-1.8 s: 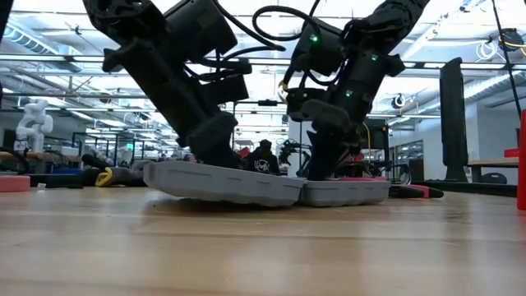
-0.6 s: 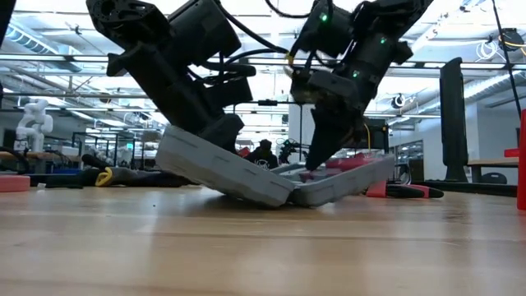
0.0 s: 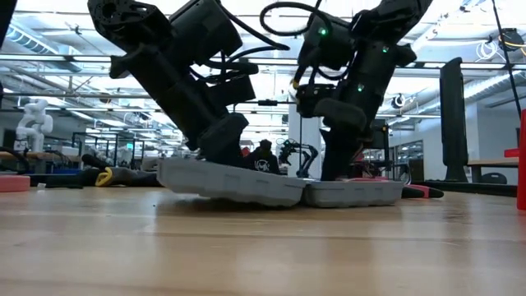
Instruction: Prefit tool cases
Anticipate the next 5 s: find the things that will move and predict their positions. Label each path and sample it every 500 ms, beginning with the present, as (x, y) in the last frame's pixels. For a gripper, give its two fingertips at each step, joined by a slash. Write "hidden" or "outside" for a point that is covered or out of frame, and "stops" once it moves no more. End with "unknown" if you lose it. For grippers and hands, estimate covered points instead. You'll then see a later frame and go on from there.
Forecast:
grey plastic tool case: (279, 183) (279, 183) (275, 185) (268, 187) (254, 187) (243, 188) (235, 189) (241, 188) (244, 189) (243, 190) (250, 191)
pink-handled tool: (358, 180) (353, 179) (351, 179) (346, 179) (339, 180) (331, 180) (325, 179) hidden hidden hidden hidden
robot's left gripper: (242, 186)/(246, 189) (246, 184)/(250, 186) (285, 140)/(289, 138) (279, 214)/(284, 214) (278, 216)/(283, 216) (281, 174)/(285, 173) (234, 180)/(236, 182) (237, 187)/(240, 189) (237, 202)/(239, 205) (244, 204)/(245, 204) (247, 164)/(247, 164)
robot's right gripper: (324, 188)/(325, 188) (324, 201)/(324, 201) (322, 202)/(322, 202) (321, 202)/(321, 202) (304, 195)/(304, 195) (287, 184)/(287, 184) (287, 175)/(287, 175) (278, 195)/(278, 195) (284, 174)/(284, 174) (291, 184)/(291, 184) (295, 187)/(295, 187)

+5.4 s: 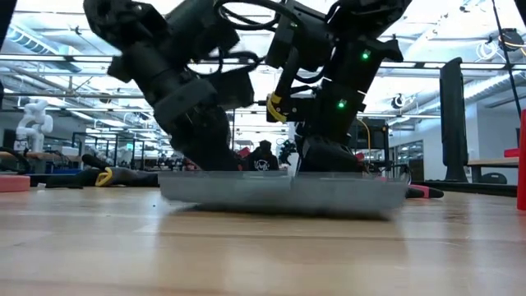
grey plastic tool case: (283, 193) (321, 197) (319, 196) (318, 195) (320, 195) (322, 195) (323, 195) (321, 195) (317, 195) (294, 196) (256, 199)
robot's left gripper: (243, 198)/(243, 198) (251, 229)/(251, 229) (251, 229)/(251, 229) (250, 230)/(250, 230) (251, 230)/(251, 230) (252, 230)/(252, 230) (253, 229)/(253, 229) (253, 229)/(253, 229) (254, 229)/(254, 229) (246, 225)/(246, 225) (213, 134)/(213, 134)
robot's right gripper: (297, 195)/(297, 195) (296, 192)/(296, 192) (291, 186)/(291, 186) (290, 180)/(290, 180) (284, 135)/(284, 135) (285, 180)/(285, 180) (279, 177)/(279, 177) (278, 174)/(278, 174) (265, 174)/(265, 174) (285, 167)/(285, 167) (292, 179)/(292, 179)

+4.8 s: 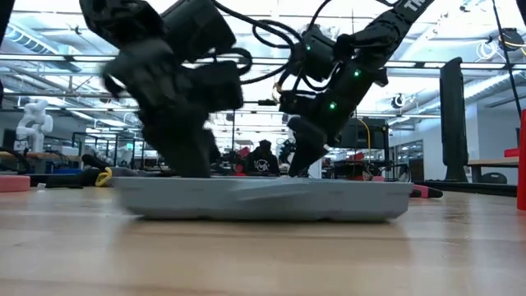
grey plastic tool case: (263, 198) (246, 200) (241, 200) (255, 199) (269, 198) (275, 198) (275, 198) (286, 197) (301, 198) (312, 199) (318, 200)
robot's left gripper: (198, 194)/(198, 194) (229, 142)/(229, 142) (229, 204)/(229, 204) (230, 205)/(230, 205) (230, 205)/(230, 205) (230, 205)/(230, 205) (231, 203)/(231, 203) (231, 203)/(231, 203) (229, 207)/(229, 207) (237, 218)/(237, 218) (237, 219)/(237, 219)
robot's right gripper: (290, 176)/(290, 176) (278, 163)/(278, 163) (262, 162)/(262, 162) (269, 191)/(269, 191) (270, 158)/(270, 158) (282, 161)/(282, 161) (316, 181)/(316, 181) (321, 194)/(321, 194) (314, 195)/(314, 195) (295, 184)/(295, 184) (279, 175)/(279, 175)

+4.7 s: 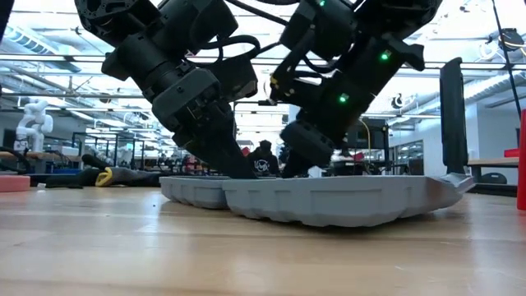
grey plastic tool case: (317, 200) (319, 200) (324, 201) (334, 201) (344, 201) (338, 200) (332, 199) (340, 199) (353, 199) stops
robot's left gripper: (237, 219)/(237, 219) (237, 218)/(237, 218) (238, 218)/(238, 218) (240, 217)/(240, 217) (247, 213)/(247, 213) (250, 211)/(250, 211) (253, 209)/(253, 209) stops
robot's right gripper: (283, 175)/(283, 175) (290, 185)/(290, 185) (304, 200)/(304, 200) (302, 186)/(302, 186) (306, 195)/(306, 195) (314, 191)/(314, 191) (350, 169)/(350, 169) (328, 179)/(328, 179) (338, 179)/(331, 177) (336, 177)/(326, 170) (334, 184)/(324, 178)

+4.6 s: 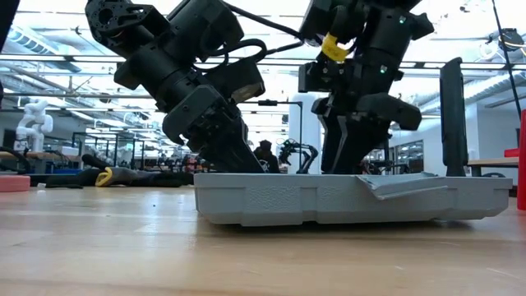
grey plastic tool case: (353, 199) (353, 199) (354, 199) (354, 199) (357, 199) (352, 204) (350, 206) (315, 203) (272, 200) (251, 198) (256, 198)
pink-handled tool: hidden hidden hidden (348, 154) (355, 157) hidden hidden hidden hidden (385, 189) hidden
robot's left gripper: (255, 207)/(255, 207) (255, 207)/(255, 207) (255, 207)/(255, 207) (255, 207)/(255, 207) (255, 207)/(255, 207) (269, 158)/(269, 158) (184, 178)/(184, 178) (215, 181)/(215, 181) (192, 191)/(192, 191) (173, 181)/(173, 181) (234, 145)/(234, 145)
robot's right gripper: (335, 177)/(325, 171) (334, 191)/(323, 184) (331, 199)/(329, 197) (347, 155)/(345, 154) (352, 162)/(352, 157) (370, 144)/(367, 143) (452, 204)/(452, 205) (391, 167)/(391, 167) (357, 137)/(357, 137) (355, 140)/(353, 142) (365, 175)/(351, 184)

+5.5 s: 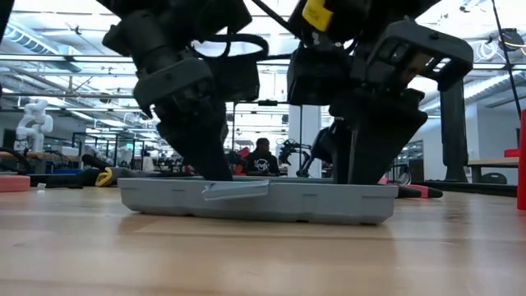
grey plastic tool case: (258, 201) (262, 200) (265, 200) (268, 200) (269, 200) (258, 201) (240, 201) (229, 201) (228, 197) (253, 206) (284, 201)
black tape roll: hidden hidden hidden hidden (343, 158) (351, 168) (365, 186) (374, 197) (374, 197) hidden hidden
robot's left gripper: (230, 202)/(230, 202) (234, 212)/(234, 212) (231, 215)/(231, 215) (232, 214)/(232, 214) (233, 214)/(233, 214) (227, 208)/(227, 208) (201, 171)/(201, 171) (189, 182)/(189, 182) (212, 186)/(212, 186) (227, 207)/(227, 207) (236, 204)/(236, 204)
robot's right gripper: (358, 206)/(346, 212) (335, 184)/(335, 184) (339, 161)/(339, 162) (358, 178)/(349, 185) (352, 191)/(350, 192) (369, 144)/(368, 144) (374, 130)/(371, 130) (321, 153)/(319, 155) (293, 189)/(292, 189) (300, 188)/(299, 188) (285, 168)/(285, 168)

